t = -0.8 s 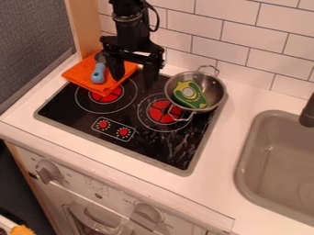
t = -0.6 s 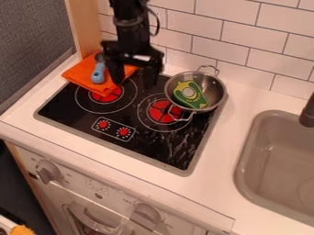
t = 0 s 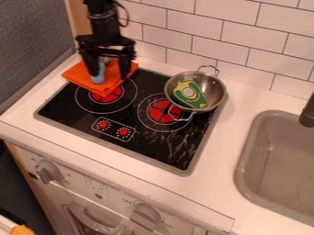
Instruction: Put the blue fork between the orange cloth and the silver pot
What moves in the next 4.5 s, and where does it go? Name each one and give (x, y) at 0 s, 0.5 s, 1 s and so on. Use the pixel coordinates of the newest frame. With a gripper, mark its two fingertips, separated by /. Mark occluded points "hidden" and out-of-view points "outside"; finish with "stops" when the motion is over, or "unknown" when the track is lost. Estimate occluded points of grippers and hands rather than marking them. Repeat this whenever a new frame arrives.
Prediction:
blue-handled metal utensil: (100, 68) (101, 68) (103, 69) (118, 77) (135, 87) (140, 92) stops
black robot gripper: (95, 76)/(124, 79) (88, 77)/(116, 80) (93, 80)/(112, 83) (109, 89)/(125, 92) (124, 99)/(142, 103) (122, 99)/(148, 105) (114, 89)/(146, 98) stops

